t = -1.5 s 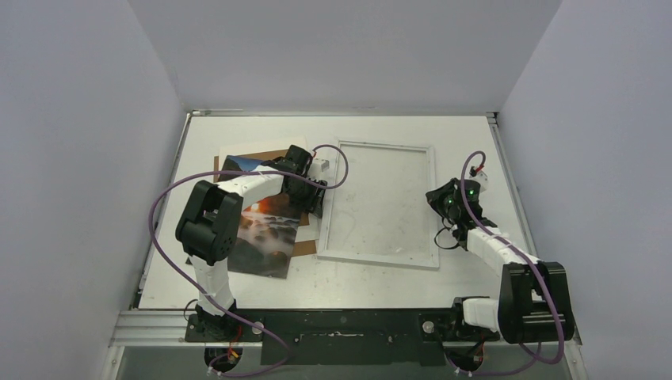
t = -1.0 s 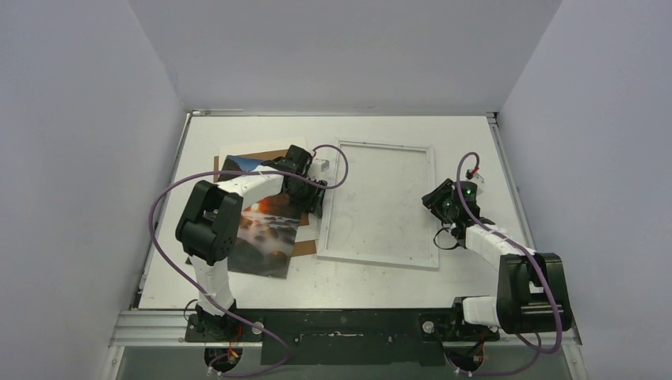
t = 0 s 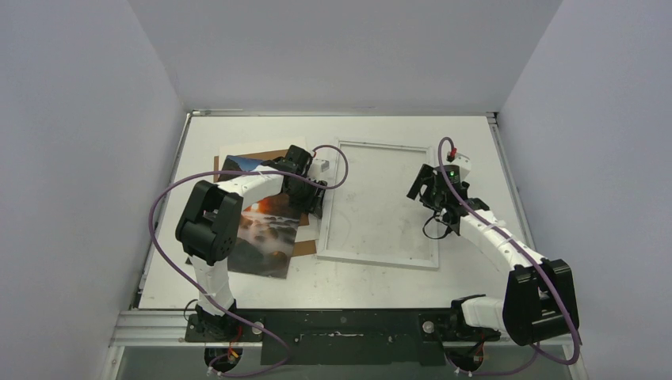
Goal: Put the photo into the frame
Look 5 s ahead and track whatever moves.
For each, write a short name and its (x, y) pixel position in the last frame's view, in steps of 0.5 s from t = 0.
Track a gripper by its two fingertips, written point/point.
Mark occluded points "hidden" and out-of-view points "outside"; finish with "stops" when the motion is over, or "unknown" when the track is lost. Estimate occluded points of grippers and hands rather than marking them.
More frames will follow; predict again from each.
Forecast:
robot's right gripper: (413, 190)/(438, 201) (413, 206)/(438, 217) (410, 210)/(436, 221) (407, 210)/(433, 221) (394, 208)/(420, 216) (401, 206)/(428, 215) (405, 220)/(432, 228) (402, 219)/(429, 227) (401, 217)/(428, 226) (409, 217)/(436, 227) (406, 218)/(433, 228)

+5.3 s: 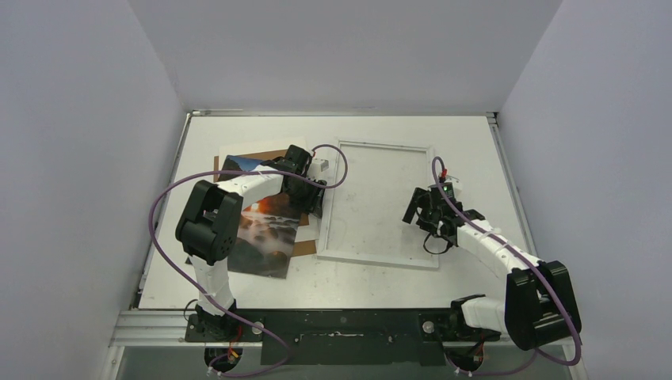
robot's right gripper: (405, 218)/(432, 228) (395, 222)/(421, 232) (392, 222)/(418, 231) (384, 225)/(410, 232) (390, 208)/(420, 217) (372, 241)/(397, 257) (361, 244)/(381, 265) (361, 237)/(377, 260) stops

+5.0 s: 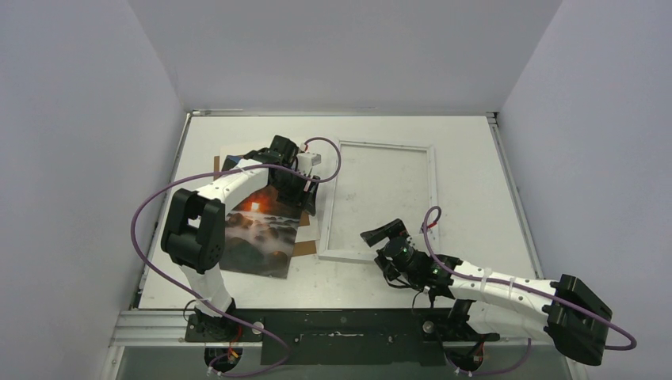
robot's left gripper: (300, 208)/(314, 213) (300, 209)/(314, 214) (302, 213)/(317, 218) (302, 215)/(316, 220) (301, 214)/(316, 219) (301, 214)/(316, 219) (301, 214)/(316, 219) (300, 200)/(319, 208) (309, 201)/(319, 231) (324, 206)/(331, 231) (328, 217)/(330, 223)
robot's right gripper: (363, 234)/(376, 258) (366, 233)/(379, 257) (368, 231)/(379, 254) (370, 227)/(380, 249) (369, 219)/(377, 232) (375, 228)/(380, 235) (375, 228)/(376, 230) (365, 212)/(366, 214) (364, 207)/(365, 209) (359, 205)/(361, 206) (361, 202)/(363, 204)

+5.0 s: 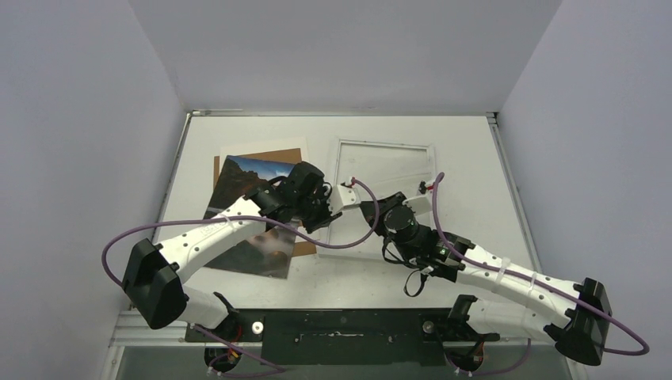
clear plastic sheet: (380, 195) (380, 198) (380, 199) (380, 199) (380, 199) (380, 199) (379, 199) (380, 188) (374, 181) stops
robot's left gripper: (327, 219)/(329, 223) (322, 202)/(323, 203) (311, 201)/(312, 203) (294, 199)/(295, 200) (296, 208)/(297, 209) (298, 210)/(299, 211) (299, 213)/(299, 215) (297, 213)/(312, 242) (286, 186)/(308, 201) (272, 172)/(295, 171) (289, 188)/(307, 186)
robot's right gripper: (361, 203)/(363, 204) (371, 197)/(387, 218) (404, 202)/(424, 224) (424, 186)/(445, 209) (419, 209)/(435, 234) (407, 202)/(418, 228) (408, 202)/(410, 208) (413, 166)/(414, 168) (404, 156)/(406, 157) (400, 138)/(402, 138) (403, 144)/(404, 145)

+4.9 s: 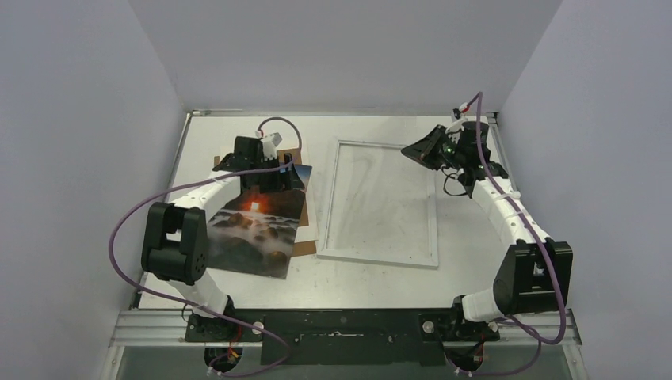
clear plastic sheet: (375, 182) (368, 160) (369, 191) (372, 195) (375, 197) stops
robot's left gripper: (285, 188)/(304, 186) (297, 186)/(311, 183) (290, 185)/(305, 181) (302, 191)/(316, 188) (312, 192)/(324, 190) (313, 194)/(324, 193) (315, 193)/(323, 193) stops
robot's right gripper: (403, 150)/(404, 152) (387, 118)/(388, 119) (390, 167)/(391, 169) (402, 174)/(404, 175) (407, 186)/(409, 187) (412, 183)/(414, 184) stops

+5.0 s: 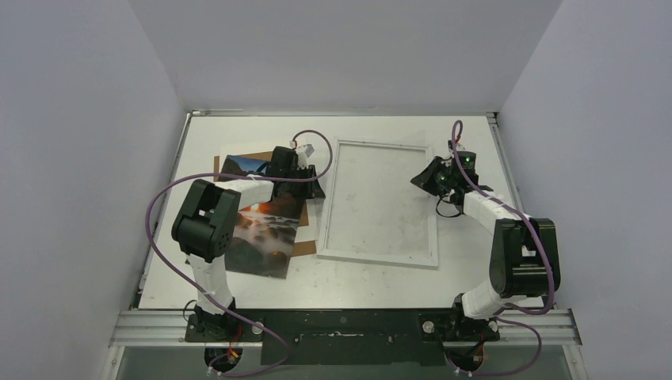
robot's right gripper: (412, 181)/(414, 182) (408, 179)/(410, 180) (400, 176)/(401, 176) (393, 177)/(415, 183) (391, 181)/(419, 184) (396, 183)/(424, 185) (398, 183)/(427, 185) (398, 181)/(426, 185) (396, 183)/(423, 186) (393, 186)/(420, 189) (389, 168)/(416, 172)

